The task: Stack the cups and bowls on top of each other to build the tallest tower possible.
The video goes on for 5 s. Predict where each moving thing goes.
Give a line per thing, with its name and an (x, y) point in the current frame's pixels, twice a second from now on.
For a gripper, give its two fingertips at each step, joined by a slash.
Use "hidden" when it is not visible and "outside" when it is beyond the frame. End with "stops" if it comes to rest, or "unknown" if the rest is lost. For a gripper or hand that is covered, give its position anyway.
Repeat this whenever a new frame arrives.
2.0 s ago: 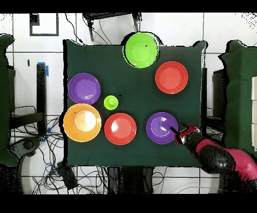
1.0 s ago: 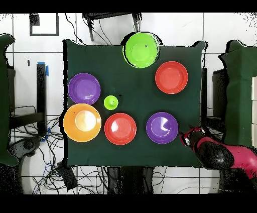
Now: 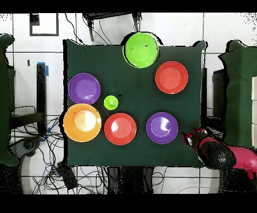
gripper: (183, 131)/(190, 127) (180, 130)/(186, 126) (179, 129)/(186, 126) (177, 129)/(183, 126) (173, 129)/(179, 126) (170, 130)/(177, 126) (166, 130)/(172, 126) (164, 130)/(170, 126) (164, 130)/(170, 126) (166, 130)/(171, 126) (168, 129)/(174, 125)

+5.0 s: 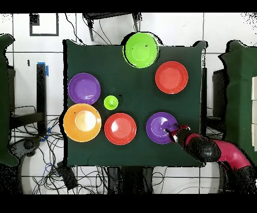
gripper: (168, 129)/(174, 125) (170, 127)/(177, 124) (173, 127)/(179, 124) (176, 127)/(183, 124) (177, 128)/(183, 125) (177, 128)/(183, 125) (177, 127)/(184, 124) (179, 125)/(185, 122) (179, 123)/(185, 121) (177, 123)/(183, 121) (178, 123)/(183, 121)

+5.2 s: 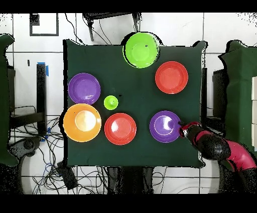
purple bowl: (165, 127) (166, 127) (167, 127) (169, 129) (171, 133) (169, 134) (164, 134) (156, 133) (144, 129) (142, 123) (143, 121)
gripper: (180, 122)/(181, 122) (180, 122)/(180, 122) (181, 122)/(181, 122) (184, 124)/(184, 124) (187, 128)/(187, 128) (186, 130)/(186, 130) (181, 130)/(181, 130) (171, 127)/(171, 127) (158, 121)/(158, 121) (157, 116)/(157, 116) (158, 112)/(158, 112)

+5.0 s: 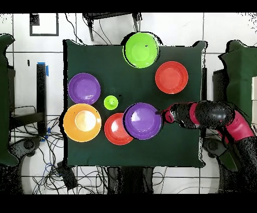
purple bowl: (143, 121) (136, 119) (124, 110) (118, 97) (118, 84) (119, 79) (124, 77) (125, 76) (124, 76) (127, 74) (130, 74)
gripper: (158, 112)/(158, 112) (151, 109)/(151, 109) (137, 101)/(137, 101) (133, 85)/(133, 85) (133, 72)/(133, 72) (136, 67)/(136, 67) (143, 64)/(143, 64) (142, 64)/(142, 64) (140, 64)/(140, 64) (144, 62)/(144, 62) (148, 63)/(148, 63)

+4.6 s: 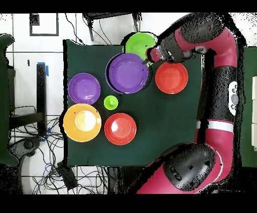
purple bowl: (128, 73) (130, 74) (132, 76) (133, 76) (133, 76) (130, 74) (127, 73) (125, 73) (124, 72) (122, 69) (120, 65)
gripper: (145, 62)/(145, 62) (148, 63)/(148, 63) (150, 65)/(150, 65) (152, 66)/(152, 66) (150, 66)/(150, 66) (147, 64)/(147, 64) (144, 62)/(144, 62) (142, 61)/(142, 61) (141, 60)/(141, 60) (140, 58)/(140, 58) (137, 54)/(137, 54)

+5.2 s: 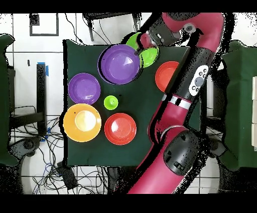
purple bowl: (120, 64) (121, 62) (121, 61) (122, 59) (123, 56) (127, 56) (130, 57) stops
gripper: (137, 53)/(137, 53) (139, 51)/(139, 51) (138, 48)/(138, 48) (137, 44)/(137, 44) (139, 41)/(139, 41) (143, 41)/(143, 41) stops

